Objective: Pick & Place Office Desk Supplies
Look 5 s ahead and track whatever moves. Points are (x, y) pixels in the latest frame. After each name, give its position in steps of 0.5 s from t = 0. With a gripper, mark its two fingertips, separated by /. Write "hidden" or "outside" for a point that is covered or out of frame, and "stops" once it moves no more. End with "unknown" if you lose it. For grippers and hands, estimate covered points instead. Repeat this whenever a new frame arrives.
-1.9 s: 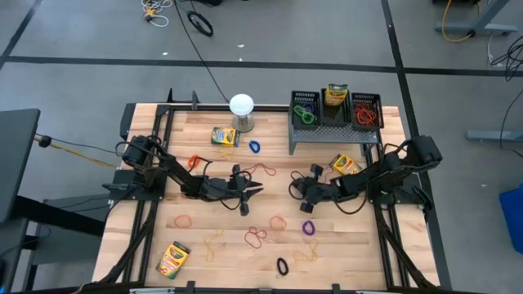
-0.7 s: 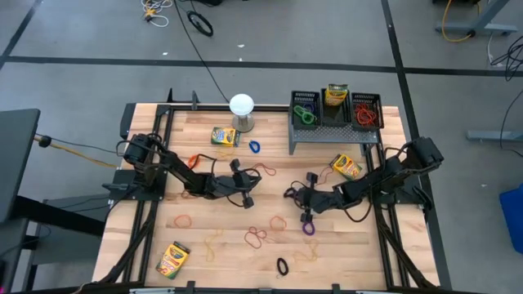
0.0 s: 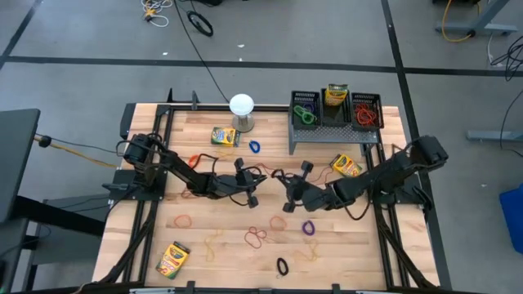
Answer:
black hair tie: (277, 174) (290, 130) (299, 109) (298, 110) (301, 113) stops
crayon box: (226, 136) (226, 136) (226, 136) (226, 136) (226, 136) (226, 136) (226, 136) hidden hidden hidden (236, 139)
robot's left gripper: (267, 176)/(267, 177) (266, 176)/(267, 178) (267, 176)/(267, 177) (267, 176)/(267, 177) (267, 176)/(267, 177) (267, 177)/(268, 178) (255, 179)/(255, 179) (236, 149)/(238, 151) (232, 140)/(237, 145) (233, 141)/(235, 142) (227, 146)/(227, 146)
robot's right gripper: (278, 176)/(278, 176) (291, 131)/(291, 131) (300, 113)/(300, 113) (300, 112)/(302, 109) (306, 111)/(310, 107) (306, 160)/(306, 159) (310, 188)/(310, 188) (310, 186)/(310, 186) stops

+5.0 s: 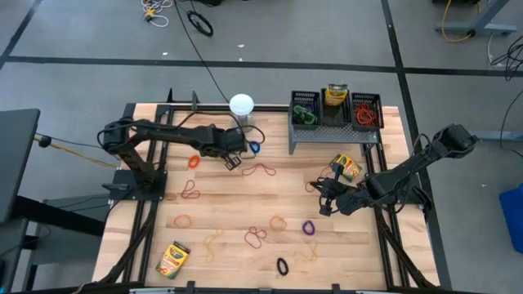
crayon box: (236, 139) (265, 173) (284, 168) (291, 167) (281, 180) (274, 187) (267, 190) (268, 192) (273, 191) (276, 195) (278, 195)
robot's left gripper: (227, 146)/(227, 146) (260, 179)/(260, 179) (281, 173)/(281, 173) (285, 164)/(285, 165) (288, 167)/(288, 167) (280, 187)/(280, 188) (249, 192)/(249, 200) (257, 191)/(256, 197) (267, 196)/(267, 196) (276, 190)/(276, 190) (272, 186)/(273, 190)
robot's right gripper: (310, 184)/(310, 183) (309, 184)/(309, 184) (298, 189)/(303, 179) (287, 177)/(300, 166) (278, 189)/(287, 175) (278, 196)/(282, 187) (279, 198)/(281, 192) (279, 198)/(281, 192) (279, 200)/(281, 193) (276, 204)/(281, 190) (278, 196)/(279, 192)

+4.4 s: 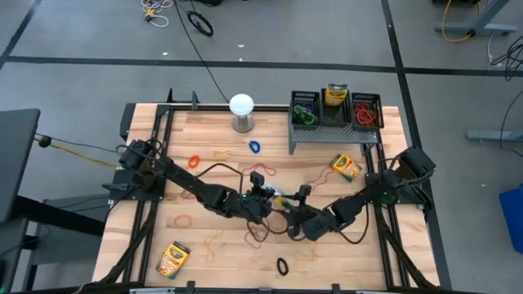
robot's left gripper: (275, 190)/(275, 191) (274, 187)/(274, 189) (262, 193)/(264, 203) (273, 189)/(275, 201) (275, 191)/(276, 204) (276, 190)/(277, 204) (280, 187)/(281, 200) (281, 196)/(281, 200) (274, 198)/(274, 202) (274, 193)/(274, 197) (274, 193)/(274, 198)
robot's right gripper: (277, 208)/(281, 194) (276, 197)/(278, 191) (281, 197)/(282, 191) (278, 198)/(278, 193) (279, 196)/(279, 191) (280, 190)/(280, 185) (278, 191)/(279, 186) (279, 194)/(279, 187) (292, 192)/(299, 178) (286, 201)/(287, 185) (281, 203)/(280, 185)

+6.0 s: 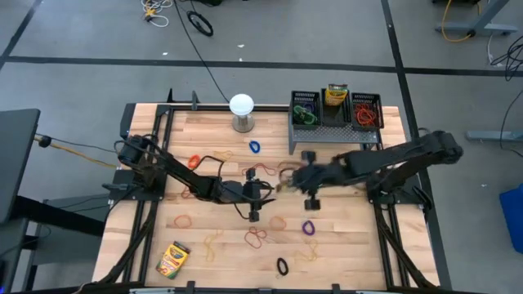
crayon box: (287, 185) (330, 120) (332, 106) (333, 98) hidden hidden (334, 105) hidden hidden hidden hidden
robot's left gripper: (275, 190)/(276, 200) (275, 193)/(275, 199) (262, 174)/(262, 175) stops
robot's right gripper: (292, 183)/(292, 180) (333, 120)/(334, 116) (338, 101)/(340, 97) (335, 104)/(336, 101) (333, 103)/(334, 99) (336, 102)/(338, 94) (336, 95)/(339, 86) (334, 107)/(336, 100) (334, 110)/(334, 110) stops

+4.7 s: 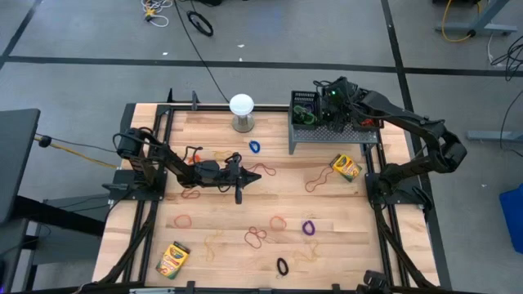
yellow rubber band: (212, 245) (212, 245) (212, 245) (212, 245) hidden hidden hidden hidden (221, 238) hidden hidden
robot's left gripper: (261, 176)/(261, 177) (261, 176)/(262, 176) (260, 187)/(260, 187) (256, 206)/(256, 206) (244, 227)/(244, 233) (221, 234)/(224, 243) (214, 233)/(219, 241) (214, 237)/(216, 240) (223, 222)/(223, 222) (215, 232)/(218, 239) (212, 236)/(212, 236)
robot's right gripper: (335, 107)/(335, 107) (341, 109)/(341, 109) (319, 130)/(319, 130) (308, 170)/(308, 170) (308, 197)/(308, 196) (305, 200)/(305, 200) stops

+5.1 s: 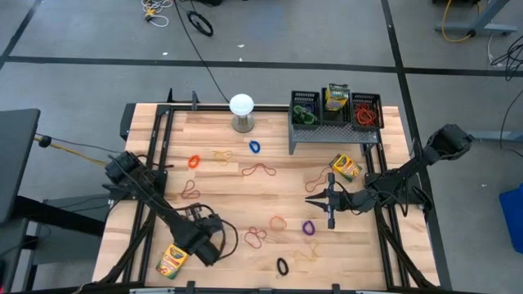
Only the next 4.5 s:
yellow rubber band: hidden hidden (272, 202) (272, 202) (273, 202) (274, 204) (275, 205) (297, 189) (333, 156) (355, 115)
robot's left gripper: (208, 227)/(208, 227) (237, 209)/(237, 209) (267, 205)/(267, 205) (270, 192)/(270, 192) (274, 193)/(274, 193) (276, 196)/(276, 196) (276, 196)/(276, 198) (272, 188)/(273, 199) (269, 192)/(270, 200) (269, 192)/(270, 200)
robot's right gripper: (305, 202)/(305, 199) (305, 203)/(305, 200) (305, 203)/(305, 200) (300, 203)/(300, 198) (279, 213)/(280, 200) (271, 205)/(273, 195) (272, 199)/(272, 198) (283, 190)/(283, 189) (330, 139)/(331, 139) (369, 104)/(369, 104)

